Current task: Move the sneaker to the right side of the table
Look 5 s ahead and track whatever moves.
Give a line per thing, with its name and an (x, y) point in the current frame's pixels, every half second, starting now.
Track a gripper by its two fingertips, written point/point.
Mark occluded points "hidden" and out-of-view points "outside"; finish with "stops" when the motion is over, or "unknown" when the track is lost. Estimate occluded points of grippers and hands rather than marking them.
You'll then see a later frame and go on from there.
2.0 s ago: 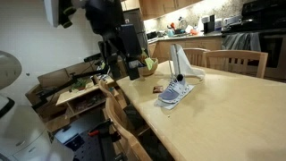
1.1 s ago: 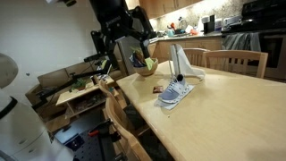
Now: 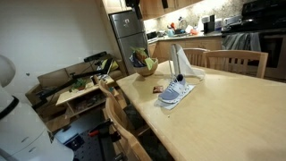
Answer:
gripper: (165, 8)/(142, 19) (166, 15)/(143, 24) (180, 13)/(154, 25) (190, 15)/(164, 26) (197, 14)/(173, 25) (206, 29)/(181, 37) (204, 42)/(180, 47) (208, 49)/(185, 56) (215, 61)/(194, 66) (207, 59)/(191, 63) (204, 54)/(192, 59)

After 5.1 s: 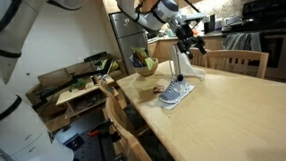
gripper: (204, 54)/(193, 58) (199, 60)/(193, 64) (195, 61)/(193, 67) (193, 66)/(187, 72) (183, 70)/(176, 74) (182, 73)/(176, 77) (186, 76)/(180, 80) (186, 75)/(180, 80) (188, 71)/(182, 76) (190, 74)/(185, 80) (187, 72)/(182, 77)

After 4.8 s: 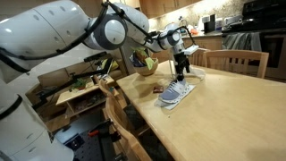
lavender sneaker: (174, 91) (174, 91) (174, 91) (176, 91) (183, 91) (190, 93) (195, 94) (197, 93) (197, 92) stops
white paper towel sheet: (175, 96) (175, 96) (175, 96) (176, 97) (181, 99) (187, 100) (194, 99) (196, 98) stops
gripper: (188, 73)/(183, 78) (187, 73)/(182, 78) (187, 77)/(182, 82) (188, 79)/(185, 81) (195, 81)/(194, 82) (204, 84)/(203, 84) (211, 84)/(210, 84) (215, 80)/(209, 84) (209, 75)/(201, 80) (206, 73)/(199, 79) (202, 65)/(193, 72)

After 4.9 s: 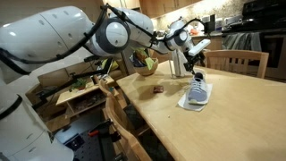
lavender sneaker: (198, 90) (198, 90) (198, 90) (200, 91) (204, 94) (208, 96) (211, 99) (214, 103) stops
white paper towel sheet: (196, 97) (196, 97) (196, 97) (198, 98) (201, 100) (205, 103) (208, 105) (212, 108) (214, 109) stops
gripper: (203, 66)/(195, 74) (194, 67)/(187, 73) (190, 80)/(188, 82) (192, 84)/(192, 84) (195, 85)/(195, 85) (202, 90)/(202, 90) (207, 94)/(207, 94) (211, 98)/(211, 98) (212, 99)/(212, 99) (212, 98)/(212, 99) (210, 98)/(210, 98)

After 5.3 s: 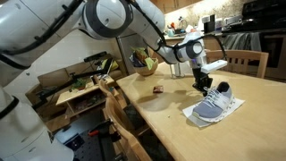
lavender sneaker: (215, 103) (215, 102) (214, 102) (214, 102) (214, 102) (219, 104) (224, 105) (234, 108) (249, 112) (260, 115) (267, 116)
white paper towel sheet: (213, 110) (212, 110) (214, 110) (213, 110) (213, 110) (217, 112) (221, 113) (231, 117) (246, 121) (258, 124) (265, 124)
gripper: (206, 97)/(206, 97) (202, 99)/(202, 99) (207, 98)/(201, 102) (204, 93)/(196, 101) (198, 89)/(191, 96) (206, 102)/(203, 105) (208, 106)/(208, 106) (218, 109)/(218, 109) (229, 112)/(229, 112) (240, 115)/(240, 115) (248, 117)/(248, 117)

